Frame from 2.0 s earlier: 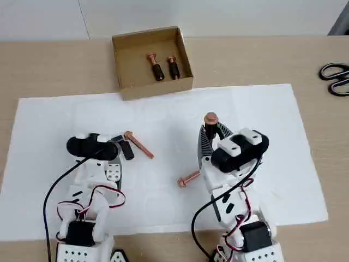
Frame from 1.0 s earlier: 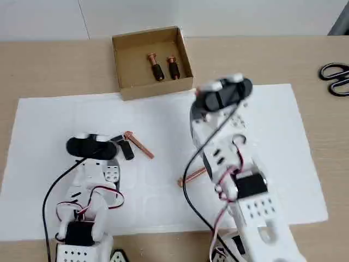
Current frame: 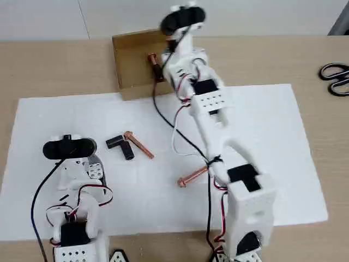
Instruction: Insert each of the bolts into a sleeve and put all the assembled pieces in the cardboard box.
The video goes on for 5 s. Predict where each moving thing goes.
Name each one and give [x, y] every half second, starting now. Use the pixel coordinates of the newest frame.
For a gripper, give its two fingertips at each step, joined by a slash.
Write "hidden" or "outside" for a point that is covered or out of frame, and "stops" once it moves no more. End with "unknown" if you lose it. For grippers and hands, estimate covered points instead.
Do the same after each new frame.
copper bolt in black sleeve: [171, 45] [158, 45] [146, 55] [147, 64] hidden hidden hidden hidden [148, 72] stops
left gripper: [87, 150]/[92, 150] [87, 150]/[92, 150] [87, 150]/[92, 150] [87, 150]/[92, 150] [87, 150]/[92, 150] [87, 150]/[92, 150] [81, 152]/[86, 152] [67, 157]/[71, 157] [53, 163]/[56, 162] [47, 164]/[51, 163] [47, 164]/[51, 163]
right gripper: [166, 50]/[177, 46] [153, 49]/[164, 45] [141, 58]/[152, 55] [142, 67]/[152, 63] [138, 68]/[153, 62] [136, 62]/[154, 56] [130, 60]/[147, 54] [117, 81]/[134, 73] [104, 102]/[120, 93] [107, 124]/[123, 115] [113, 145]/[131, 139]

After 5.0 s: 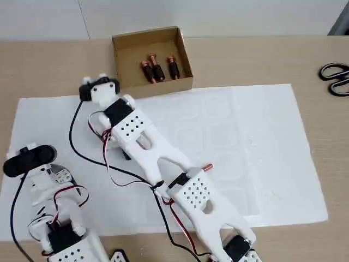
black sleeve: [127, 150] [125, 152] [124, 153] [127, 138] hidden [183, 85] [205, 114] [204, 139] [208, 137] [212, 136] [215, 135]
left gripper: [47, 164]/[51, 163] [47, 164]/[51, 163] [47, 164]/[51, 163] [47, 164]/[51, 163] [63, 160]/[68, 159] [85, 156]/[89, 156] [88, 146]/[92, 146] [81, 145]/[86, 145] [95, 143]/[100, 142] [109, 141]/[115, 139] [119, 141]/[127, 139]
right gripper: [113, 145]/[131, 139] [117, 158]/[132, 152] [118, 157]/[130, 153] [121, 141]/[133, 138] [135, 129]/[147, 124] [174, 91]/[190, 86] [195, 118]/[213, 114] [196, 140]/[212, 138] [200, 138]/[215, 135] [204, 136]/[219, 133] [206, 134]/[221, 131]

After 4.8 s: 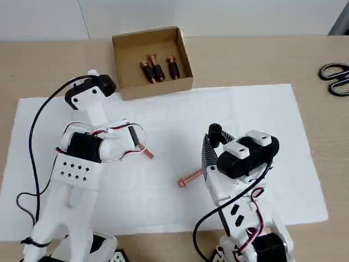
left gripper: [117, 139]/[123, 138] [121, 145]/[132, 140] [125, 150]/[140, 143] [134, 152]/[147, 145] [132, 148]/[146, 139] [130, 145]/[145, 133] [129, 145]/[143, 134] [129, 147]/[142, 138] [130, 148]/[142, 139] [133, 146]/[141, 139] [133, 139]/[139, 134]

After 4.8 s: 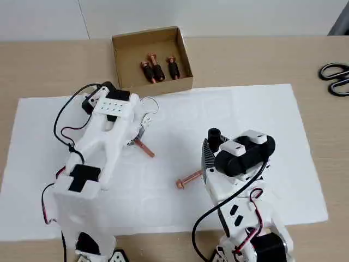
black sleeve: [214, 139] [214, 139] [214, 139] [214, 139] [214, 139] [214, 139] [209, 136] [203, 131] [197, 127] [186, 131] [176, 134]
copper bolt: [141, 144] [139, 134] [137, 125] [137, 126] [138, 136] [135, 135] [130, 125] [123, 113] [117, 102] [126, 102] [135, 102]
left gripper: [134, 144]/[140, 139] [132, 132]/[137, 127] [129, 121]/[135, 116] [129, 121]/[135, 117] [130, 128]/[137, 126] [127, 126]/[134, 123] [119, 116]/[129, 113] [111, 106]/[122, 101] [103, 95]/[116, 90] [112, 95]/[128, 91] [120, 95]/[138, 92]
right gripper: [206, 139]/[221, 135] [206, 139]/[221, 135] [206, 139]/[221, 135] [206, 139]/[221, 135] [206, 139]/[221, 135] [206, 139]/[221, 135] [201, 135]/[216, 131] [195, 131]/[210, 127] [189, 127]/[204, 122] [178, 131]/[192, 125] [168, 135]/[182, 128]

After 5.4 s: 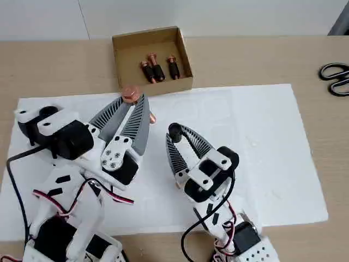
black sleeve: [176, 133] [166, 138] [166, 139] [166, 139] [165, 141] [165, 141] [164, 142] [165, 142] [165, 142] [168, 141] [176, 140]
copper bolt: [139, 105] [155, 114] [158, 118] [161, 124] [163, 132] [165, 136] [164, 139] [164, 140] [165, 140] [168, 140] [175, 138]
left gripper: [124, 96]/[143, 94] [142, 104]/[160, 104] [147, 109]/[163, 109] [151, 114]/[168, 116] [155, 122]/[177, 128] [158, 126]/[183, 135] [152, 129]/[178, 138] [153, 125]/[176, 135] [149, 117]/[173, 128] [128, 110]/[151, 117] [118, 122]/[133, 126]
right gripper: [167, 134]/[181, 126] [160, 139]/[171, 129] [159, 139]/[171, 130] [159, 140]/[171, 131] [158, 140]/[171, 132] [158, 141]/[172, 132] [157, 141]/[170, 132] [157, 141]/[170, 132] [157, 141]/[171, 132] [160, 141]/[174, 131] [167, 139]/[181, 130]

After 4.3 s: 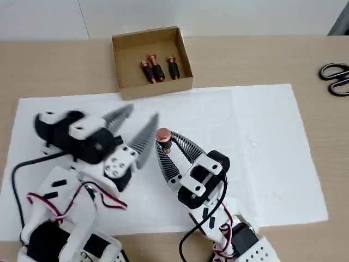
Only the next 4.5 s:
black sleeve: [165, 142] [173, 140] [180, 139] [192, 128] [209, 105] [192, 107] [189, 96] [187, 73] [177, 53] [167, 51]
copper bolt: [165, 140] [172, 139] [180, 137] [192, 126] [210, 102] [192, 105] [188, 95] [187, 72] [177, 52] [168, 50]
left gripper: [133, 105]/[158, 113] [122, 117]/[140, 122] [112, 129]/[122, 131] [106, 139]/[111, 139] [107, 145]/[112, 146] [107, 146]/[112, 147] [107, 146]/[112, 147] [105, 146]/[109, 146] stops
right gripper: [156, 141]/[171, 132] [164, 139]/[178, 130] [172, 138]/[186, 129] [183, 127]/[198, 120] [201, 103]/[216, 99] [184, 110]/[199, 106] [181, 101]/[196, 96] [180, 78]/[194, 74] [170, 59]/[183, 55] [161, 56]/[174, 53]

